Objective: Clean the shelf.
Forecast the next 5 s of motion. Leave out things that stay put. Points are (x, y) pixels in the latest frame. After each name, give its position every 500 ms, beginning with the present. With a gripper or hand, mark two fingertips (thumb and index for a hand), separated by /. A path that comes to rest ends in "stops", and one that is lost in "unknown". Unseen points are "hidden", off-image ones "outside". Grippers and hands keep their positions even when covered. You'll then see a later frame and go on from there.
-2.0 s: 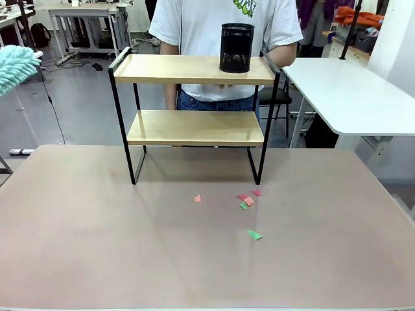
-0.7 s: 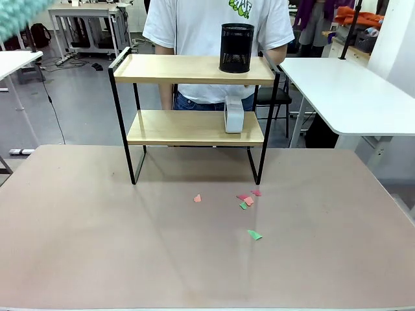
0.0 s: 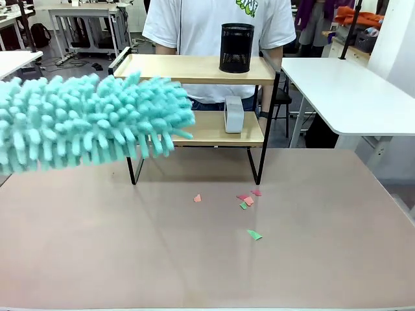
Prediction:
teal microfiber duster: (68, 124) (62, 111) (79, 141) (96, 171) (113, 200) (118, 198) (120, 196) (121, 197) (121, 198) (123, 200) (162, 187)
robot's left gripper: outside outside outside outside outside outside/(3, 188) outside/(4, 185) outside/(4, 185) outside/(14, 189) outside/(16, 191) outside
robot's right gripper: outside (389, 153)/outside (227, 195)/(221, 168) (228, 197)/(222, 169) (201, 196)/(195, 163) (175, 225)/(164, 193) (160, 220)/(159, 217) (159, 223)/(159, 223) (160, 226)/(158, 220) (161, 226)/(159, 220) (219, 206)/(219, 200)

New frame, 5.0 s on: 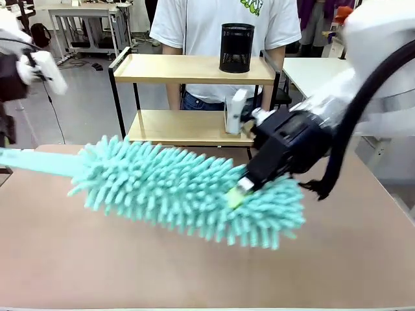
teal microfiber duster: (162, 187) (311, 42) (388, 58) (371, 124) (352, 152) (353, 150) (352, 146) (346, 137) (298, 27) (232, 13) (225, 14)
hand on the left: (181, 139)/(178, 149) (181, 139)/(178, 149) (181, 139)/(178, 149) (181, 139)/(178, 149) (181, 139)/(178, 149) (181, 139)/(178, 149) (180, 139)/(177, 149) (179, 139)/(176, 149) (174, 139)/(171, 150) (161, 141)/(159, 151) (157, 140)/(154, 150)
hand on the right: (257, 135)/(259, 146) (257, 135)/(260, 146) (263, 134)/(267, 144) (290, 113)/(305, 122) (313, 115)/(296, 124) (309, 113)/(298, 119) (311, 108)/(298, 115) (307, 104)/(296, 113) (270, 57)/(270, 66) (231, 42)/(226, 50) (224, 43)/(219, 51)
robot's right gripper: (219, 206)/(219, 200) (351, 88)/(357, 78) outside (381, 158)/(384, 151) (357, 174)/(358, 167) (359, 183)/(366, 158) (360, 182)/(367, 158) (364, 183)/(375, 149) (386, 154)/(408, 108) (385, 151)/(405, 102) (387, 151)/(407, 102)

